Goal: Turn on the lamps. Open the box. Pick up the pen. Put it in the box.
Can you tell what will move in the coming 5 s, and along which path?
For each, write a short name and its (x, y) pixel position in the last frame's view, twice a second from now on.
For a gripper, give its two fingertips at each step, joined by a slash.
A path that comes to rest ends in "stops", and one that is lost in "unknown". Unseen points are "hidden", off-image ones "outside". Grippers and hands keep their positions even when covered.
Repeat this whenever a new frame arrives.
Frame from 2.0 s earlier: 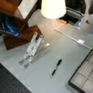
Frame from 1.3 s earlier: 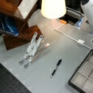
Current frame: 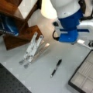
gripper: (75, 44)/(91, 46) (61, 41)/(76, 44) (53, 43)/(67, 48) (49, 47)/(62, 51) (48, 48)/(61, 52) (48, 52)/(61, 53) (48, 57)/(62, 56) (50, 60)/(63, 58) (50, 63)/(63, 61) (50, 66)/(63, 64) (50, 67)/(62, 65)

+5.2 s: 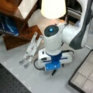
black pen: (56, 68) (56, 68) (56, 68) (56, 68) (56, 68) (56, 68) (57, 68) (57, 68) (57, 67) (58, 65) (59, 61)
gripper: (50, 68)/(62, 66) (50, 69)/(62, 67) (49, 69)/(62, 68) (50, 69)/(62, 68) (51, 68)/(63, 67) (51, 68)/(63, 67) (55, 68)/(59, 67) (56, 68)/(58, 67) (56, 67)/(58, 67) (57, 65)/(59, 65) (59, 61)/(60, 60)

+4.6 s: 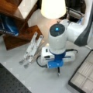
black pen: (58, 65) (60, 60) (62, 56) (67, 55) (75, 58) (85, 61) (91, 68) (91, 74) (91, 77) (91, 76) (91, 76)
gripper: (57, 64)/(59, 64) (59, 59)/(61, 59) (61, 55)/(63, 56) (65, 55)/(67, 55) (75, 56)/(77, 57) (84, 60)/(86, 61) outside outside outside outside (90, 72)/outside

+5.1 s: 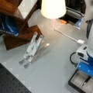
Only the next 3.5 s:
gripper: (89, 72)/outside (86, 71)/outside (84, 67)/outside (77, 61)/(91, 69) (67, 53)/(81, 60) (58, 49)/(71, 56) (54, 46)/(65, 53) (53, 44)/(65, 51)

